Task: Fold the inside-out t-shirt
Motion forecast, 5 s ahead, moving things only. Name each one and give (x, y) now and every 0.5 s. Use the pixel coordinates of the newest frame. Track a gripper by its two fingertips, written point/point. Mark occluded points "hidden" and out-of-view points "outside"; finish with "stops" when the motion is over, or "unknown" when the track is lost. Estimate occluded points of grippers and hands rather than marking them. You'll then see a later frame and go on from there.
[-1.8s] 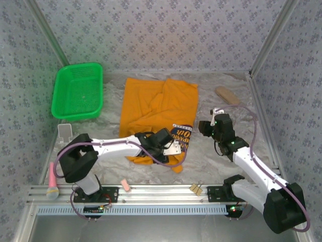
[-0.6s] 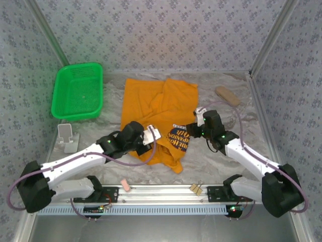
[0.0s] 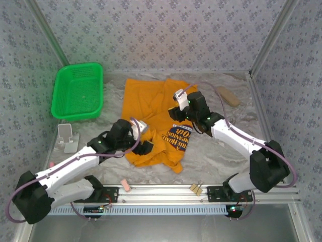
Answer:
orange t-shirt: (158, 120) (158, 120) (158, 120) (158, 120) (158, 120) (158, 120) (158, 120) (158, 121) (159, 122) (161, 121) (160, 105)
robot's left gripper: (142, 136)/(152, 144) (124, 136)/(132, 131) (131, 130)/(132, 130) (143, 129)/(149, 129) (120, 129)/(130, 126) (127, 137)/(135, 134) (137, 130)/(137, 130) (141, 134)/(141, 134) (165, 149)/(165, 149) (162, 145)/(162, 145) (129, 94)/(129, 94)
robot's right gripper: (170, 110)/(176, 106) (165, 113)/(171, 110) (156, 120)/(161, 115) (152, 110)/(156, 106) (153, 114)/(157, 108) (153, 118)/(157, 112) (155, 115)/(158, 109) (166, 92)/(172, 89) (161, 90)/(167, 90) (160, 101)/(161, 101) (186, 49)/(186, 49)

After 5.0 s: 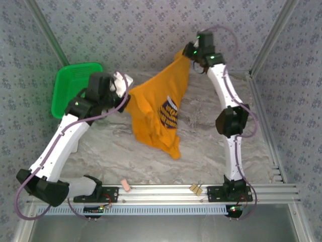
orange t-shirt: (160, 105) (174, 96) (176, 115) (176, 118) (177, 114) (181, 119) (186, 126) (187, 118) (178, 69) (172, 88) (167, 115)
robot's left gripper: (129, 95)/(129, 95) (144, 109)/(144, 109) (150, 164)/(150, 164) (150, 160)/(150, 160) (146, 153)/(146, 153) (138, 93)/(138, 93) (129, 108)/(129, 108) (128, 79)/(128, 79) (113, 31)/(113, 32) (135, 120)/(135, 121) (136, 133)/(145, 151)
robot's right gripper: (185, 50)/(185, 50) (210, 88)/(210, 88) (217, 125)/(224, 131) (217, 127)/(221, 130) (220, 124)/(220, 124) (248, 73)/(248, 73) (276, 81)/(276, 82) (227, 61)/(227, 62) (242, 26)/(242, 26) (223, 113)/(223, 114) (218, 133)/(223, 138)

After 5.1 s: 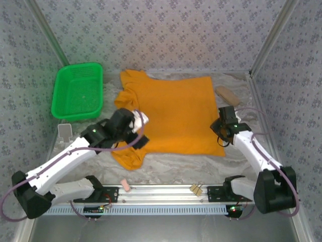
robot's left gripper: (132, 123)/(146, 137) (110, 131)/(127, 127) (103, 130)/(119, 122) (107, 156)/(120, 145) (113, 163)/(121, 158) (109, 156)/(113, 153) (114, 154)/(125, 149) (113, 144)/(120, 140) (119, 126)/(127, 121) (117, 128)/(121, 125) (117, 121)/(125, 116)
robot's right gripper: (215, 127)/(220, 132) (208, 135)/(211, 138) (156, 131)/(162, 126) (132, 162)/(136, 155) (138, 160)/(138, 160) (146, 166)/(146, 166) (151, 165)/(151, 158) (133, 174)/(132, 166) (136, 177)/(135, 174) (137, 171)/(137, 170) (139, 165)/(139, 163)

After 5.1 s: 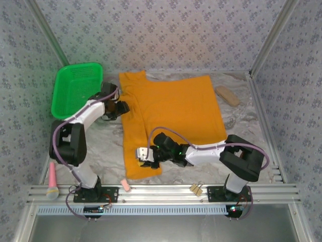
robot's left gripper: (118, 115)/(126, 111) (125, 116)/(127, 116) (117, 119)/(117, 119) (105, 125)/(113, 121) (104, 133)/(111, 127) (108, 133)/(113, 127) (104, 132)/(110, 125) (103, 132)/(109, 125) (107, 127)/(112, 120) (112, 124)/(119, 119) (115, 118)/(122, 115)
robot's right gripper: (138, 163)/(138, 160) (145, 143)/(147, 139) (138, 123)/(143, 117) (131, 117)/(135, 114) (122, 122)/(123, 122) (128, 121)/(132, 119) (119, 130)/(124, 126) (125, 131)/(125, 131) (120, 150)/(120, 147) (135, 144)/(138, 137) (161, 144)/(167, 140)

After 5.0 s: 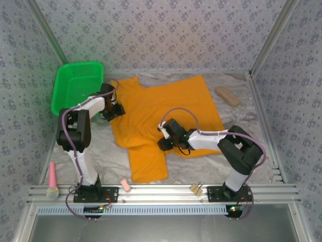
robot's left gripper: (115, 118)/(122, 115) (119, 114)/(126, 111) (124, 113)/(132, 110) (128, 105)/(136, 103) (124, 112)/(132, 110) (119, 132)/(127, 129) (110, 136)/(119, 132) (115, 142)/(125, 140) (153, 164)/(159, 174) (151, 176)/(155, 187) (154, 180)/(154, 180)
robot's right gripper: (160, 144)/(167, 140) (161, 135)/(168, 132) (145, 162)/(147, 154) (150, 181)/(149, 179) (153, 143)/(156, 135) (195, 129)/(202, 130) (205, 130)/(212, 134) (216, 128)/(229, 139) (220, 142)/(228, 154) (220, 147)/(226, 157) (226, 156)/(226, 156)

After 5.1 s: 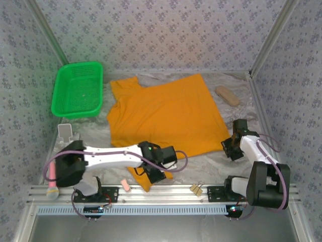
orange t-shirt: (163, 125) (163, 125) (165, 126) (166, 122) (165, 118) stops
robot's left gripper: (157, 178)/(157, 178) (156, 175)/(156, 175) (156, 181)/(156, 181) (149, 154)/(149, 154) (134, 120)/(138, 123) (125, 145)/(136, 143) (130, 149)/(131, 148) (125, 145)/(134, 142) (122, 141)/(131, 137) (125, 136)/(131, 134) (128, 134)/(128, 134)
robot's right gripper: (226, 153)/(226, 153) (223, 146)/(226, 153) (234, 146)/(234, 146) (230, 122)/(230, 122) (212, 105)/(215, 111) (207, 119)/(216, 125) (211, 130)/(217, 134) (207, 127)/(215, 132) (154, 116)/(162, 114) (148, 123)/(154, 121) (149, 123)/(149, 123)

